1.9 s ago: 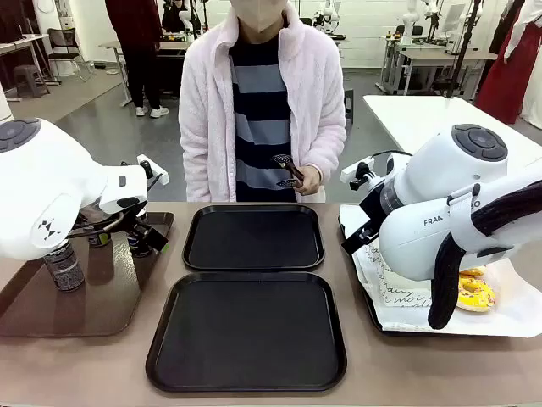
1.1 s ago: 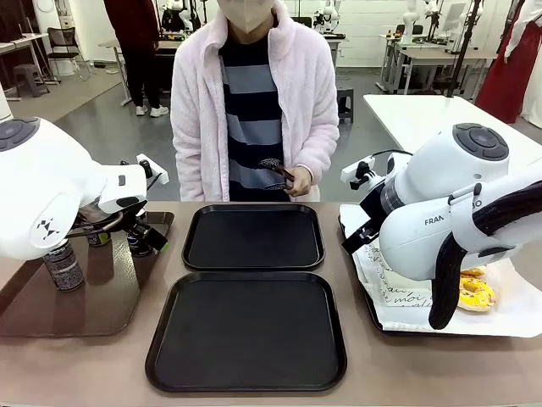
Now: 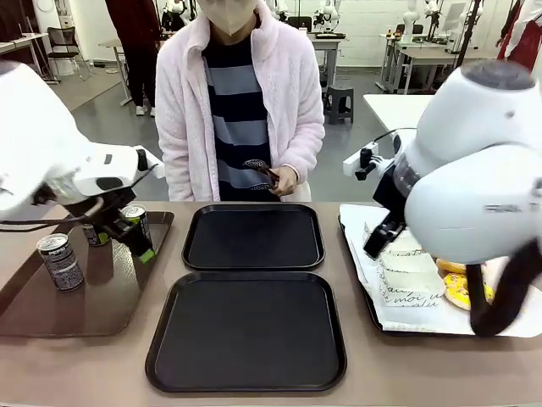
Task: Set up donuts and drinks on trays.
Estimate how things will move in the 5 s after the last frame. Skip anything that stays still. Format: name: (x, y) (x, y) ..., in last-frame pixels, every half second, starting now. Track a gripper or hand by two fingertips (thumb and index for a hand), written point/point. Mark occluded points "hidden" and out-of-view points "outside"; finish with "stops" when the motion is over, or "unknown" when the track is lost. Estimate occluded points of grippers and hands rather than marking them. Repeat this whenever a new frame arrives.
chocolate donut with colorful sprinkles: hidden (440, 236) (440, 236) (440, 236) (440, 236) (440, 236) (440, 236) (440, 236) (440, 236) (439, 236) (440, 215)
metal tongs: (265, 176) (278, 173) (286, 170) (289, 171) (288, 171) (288, 171) (288, 172) (323, 178) (400, 185) (441, 201) (445, 198)
hand on the left: outside outside outside outside outside outside outside outside outside (213, 200)/(207, 204) (261, 193)/(260, 199)
hand on the right: (272, 173)/(271, 190) (283, 172)/(281, 189) (293, 170)/(290, 187) (297, 170)/(295, 188) (297, 170)/(294, 188) (296, 170)/(294, 188) (297, 170)/(295, 190) (335, 172)/(335, 190) (408, 171)/(416, 186) (440, 186)/(456, 197) (440, 185)/(458, 190)
robot's left gripper: (148, 257)/(122, 235) (118, 255)/(91, 230) (122, 255)/(95, 235) (84, 194)/(75, 215) outside/(8, 198) outside outside outside outside outside (4, 187)/outside
robot's right gripper: (396, 227)/(367, 253) (444, 232)/(416, 270) (441, 235)/(411, 265) (479, 229)/(465, 223) outside outside outside stops

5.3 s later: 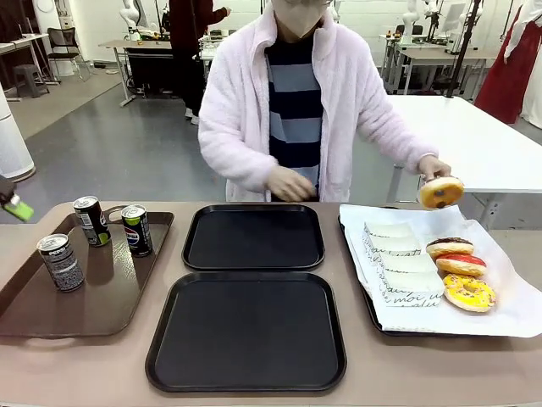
silver Pepsi can: (60, 263) (60, 263) (60, 263) (60, 263) (60, 263) (58, 264) (58, 264) (58, 264) (57, 264) (49, 258) (35, 248)
chocolate donut with colorful sprinkles: (440, 192) (411, 173) (362, 157) (275, 167) (256, 183) (262, 211) (284, 306) (293, 335) stops
white paper holder with script: (390, 237) (389, 237) (319, 197) (255, 195) (256, 201) (261, 226) (286, 322) (293, 347) stops
metal tongs: (434, 187) (404, 176) (368, 163) (307, 167) (298, 164) (302, 157) (321, 161) (322, 165) (310, 168) (301, 171) (324, 172)
hand on the left: (310, 186)/(313, 194) (365, 222)/(370, 226) (297, 183)/(298, 197) (236, 177)/(238, 192) (236, 181)/(238, 197) (239, 207)/(241, 224) (259, 299)/(259, 324) (250, 259)/(248, 276) (229, 198)/(227, 206) (219, 178)/(216, 185) (223, 176)/(219, 184)
hand on the right: (427, 178)/(444, 180) (389, 171)/(401, 174) (366, 166)/(374, 175) (322, 160)/(323, 173) (311, 160)/(311, 173) (314, 160)/(314, 177) (318, 167)/(314, 180) (317, 170)/(313, 184) (307, 172)/(303, 187) (299, 173)/(294, 187) (322, 171)/(323, 186)
robot's left gripper: (27, 217)/outside (36, 235)/outside (35, 234)/outside (56, 231)/(13, 230) (70, 239)/(26, 233) (64, 250)/(19, 250) (72, 251)/(28, 253) (69, 255)/(41, 256) (69, 253)/(44, 254) (64, 250)/(37, 251) (38, 230)/(7, 229)

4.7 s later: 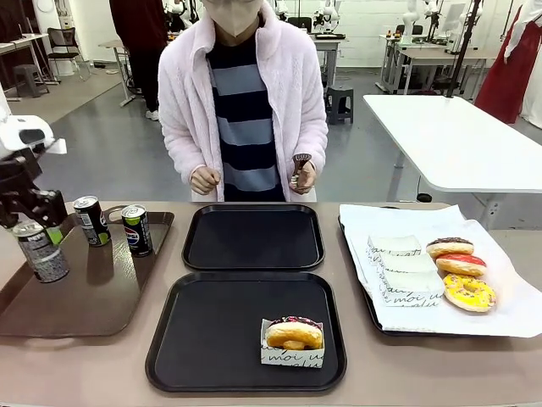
silver Pepsi can: (42, 252) (31, 246) (34, 247) (96, 274) (171, 299) (193, 299) (212, 300) stops
chocolate glazed donut: (450, 248) (450, 248) (450, 248) (449, 248) (446, 243) (434, 216) (420, 191) (396, 179) (359, 169) (297, 161) (266, 178)
white paper holder with script: (395, 250) (395, 250) (395, 250) (395, 250) (395, 250) (395, 250) (395, 250) (378, 244) (294, 213) (259, 198) (257, 198)
metal tongs: (301, 172) (339, 171) (388, 175) (466, 198) (477, 207) (449, 196) (418, 187) (392, 178) (364, 173) (317, 166) (295, 167)
hand on the left: (218, 177)/(215, 185) (226, 176)/(222, 183) (234, 174)/(229, 181) (239, 172)/(235, 179) (248, 173)/(244, 182) (288, 193)/(289, 202) (338, 218)/(343, 231) (350, 239)/(360, 249) (273, 198)/(276, 211) (242, 180)/(242, 195) (241, 180)/(240, 193)
hand on the right: (298, 173)/(293, 187) (338, 170)/(343, 186) (389, 169)/(403, 184) (469, 180)/(488, 190) (479, 198)/(491, 209) (444, 187)/(460, 194) (407, 179)/(424, 181) (382, 176)/(395, 180) (366, 172)/(371, 183) (332, 164)/(334, 178) (313, 165)/(315, 177)
robot's left gripper: (54, 241)/(26, 240) (31, 229)/outside (36, 231)/(5, 230) (112, 269)/(85, 260) (191, 296)/(167, 285) (222, 296)/(199, 287) (230, 294)/(198, 282) (232, 291)/(195, 276) (230, 286)/(192, 270) (176, 237)/(132, 225) (97, 226)/(50, 220)

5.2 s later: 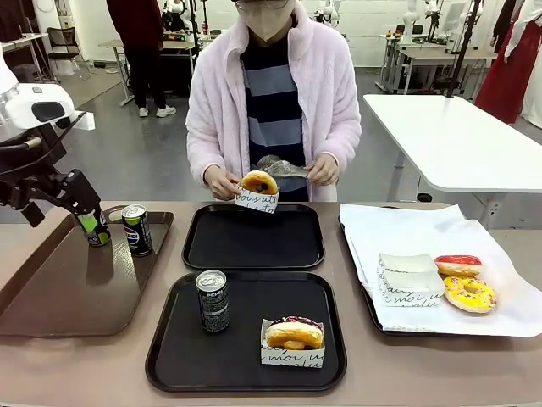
chocolate glazed donut: (258, 187) (270, 205) (281, 222) (292, 239) stops
red glazed donut: (457, 265) (457, 265) (457, 265) (457, 265) (457, 265) (457, 265) (457, 265) (457, 265) (456, 264) (446, 248) (408, 194)
white paper holder with script: (257, 198) (269, 214) (281, 230) (293, 247) stops
metal tongs: (290, 169) (301, 171) (313, 173) (324, 175) (310, 174) (308, 174) (351, 178) (414, 201) (469, 231) (454, 224) (406, 190)
hand on the left: (240, 181)/(240, 192) (241, 180)/(239, 191) (242, 180)/(238, 190) (243, 180)/(237, 188) (227, 190)/(222, 197) (217, 198)/(212, 204) (229, 196)/(224, 201) (242, 189)/(236, 194) (249, 181)/(242, 186) (255, 181)/(249, 186) (301, 194)/(306, 201)
hand on the right: (308, 167)/(310, 178) (311, 167)/(313, 181) (314, 168)/(315, 183) (318, 168)/(318, 186) (306, 170)/(306, 187) (306, 172)/(306, 188) (348, 174)/(357, 189) (406, 191)/(423, 202) (455, 217)/(475, 223) (444, 212)/(463, 217) (395, 182)/(414, 186)
robot's left gripper: (89, 229)/(41, 223) (91, 227)/(44, 221) (109, 212)/(65, 211) (118, 191)/(77, 193) (103, 195)/(61, 198) (98, 195)/(56, 198) (97, 197)/(55, 201) (104, 204)/(65, 208) (104, 210)/(66, 213) (108, 211)/(71, 216) (101, 217)/(82, 220)

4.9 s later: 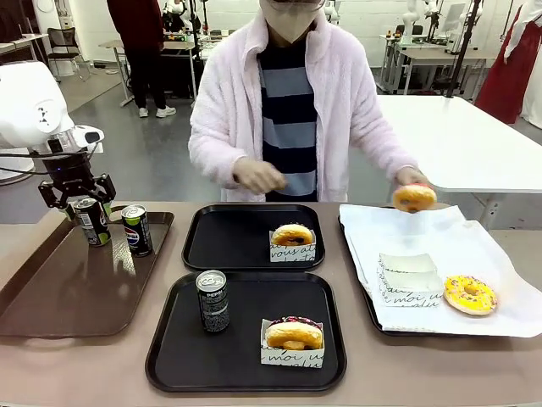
black and green Pepsi can: (92, 221) (92, 221) (81, 205) (64, 192) (72, 194) (70, 202) (61, 215) (52, 227) (64, 227) (106, 226) (146, 226)
red glazed donut: (414, 198) (384, 179) (381, 167) (342, 158) (282, 168) (265, 199) (279, 243) (292, 287) stops
white paper holder with script: (406, 270) (406, 270) (381, 243) (311, 185) (273, 185) (265, 210) (278, 253) (291, 296) stops
metal tongs: (412, 192) (379, 180) (375, 172) (351, 163) (315, 162) (312, 161) (331, 160) (350, 159) (331, 163) (311, 164) (311, 161)
hand on the left: (282, 181)/(284, 187) (379, 246)/(395, 254) (358, 229)/(365, 234) (289, 169)/(293, 188) (252, 171)/(255, 186) (245, 196)/(247, 212) (258, 236)/(259, 255) (270, 276)/(270, 298) (237, 203)/(235, 212) (219, 175)/(215, 182) (223, 172)/(219, 179)
hand on the right: (401, 184)/(422, 188) (368, 172)/(381, 176) (366, 168)/(376, 173) (351, 166)/(353, 177) (324, 158)/(324, 169) (318, 156)/(318, 169) (328, 158)/(329, 172) (338, 159)/(340, 176) (322, 165)/(321, 182) (305, 167)/(303, 183) (305, 167)/(304, 181)
robot's left gripper: (103, 217)/(81, 220) (103, 218)/(80, 220) (93, 199)/(68, 201) (72, 189)/(43, 188) (74, 192)/(45, 190) (127, 199)/(101, 198) (149, 217)/(125, 216) (65, 224)/(39, 222) (65, 225)/(39, 223) (128, 219)/(104, 218) (158, 224)/(134, 223)

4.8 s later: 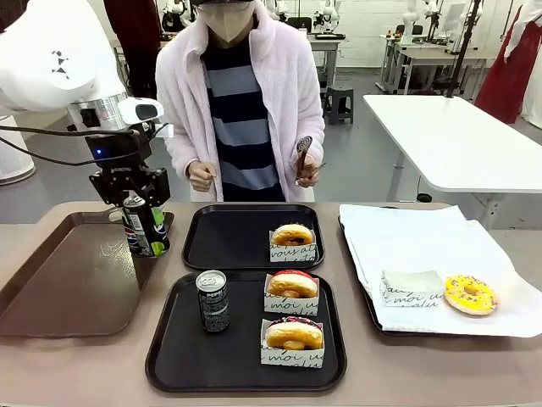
black and green Pepsi can: (146, 226) (146, 226) (182, 222) (176, 223) (116, 231) (96, 232) (95, 234) (99, 230) (129, 213) (164, 210) (143, 218)
yellow sprinkled donut: (469, 294) (469, 294) (469, 294) (469, 294) (469, 294) (469, 295) (444, 269) (326, 160) (258, 152) (265, 179) (280, 204)
white paper holder with script: (412, 289) (412, 289) (412, 289) (393, 260) (333, 196) (245, 169) (249, 164) (255, 170) (258, 170) (268, 189) (282, 212)
metal tongs: (307, 161) (318, 162) (347, 160) (368, 164) (387, 184) (434, 234) (432, 235) (350, 160) (302, 142) (321, 144) (339, 149)
hand on the left: (214, 174)/(211, 181) (235, 170)/(231, 176) (330, 241)/(336, 253) (370, 259)/(379, 274) (314, 201)/(318, 215) (229, 168)/(233, 180) (230, 160)/(236, 175) (236, 161)/(242, 176) (239, 160)/(246, 174) (247, 178)/(255, 192) (257, 199)/(262, 213)
hand on the right: (302, 166)/(300, 181) (309, 168)/(309, 181) (337, 160)/(333, 176) (357, 159)/(357, 174) (372, 173)/(383, 187) (409, 211)/(425, 225) (412, 216)/(428, 229) (358, 159)/(362, 173) (318, 144)/(317, 156) (321, 151)/(318, 165) (323, 154)/(319, 171)
robot's left gripper: (158, 221)/(134, 221) (158, 223)/(134, 222) (201, 215)/(179, 214) (206, 216)/(184, 215) (115, 231)/(93, 226) (106, 229)/(84, 225) (105, 231)/(83, 227) (105, 231)/(83, 227) (139, 210)/(118, 202) (183, 213)/(164, 204) (145, 214)/(126, 206)

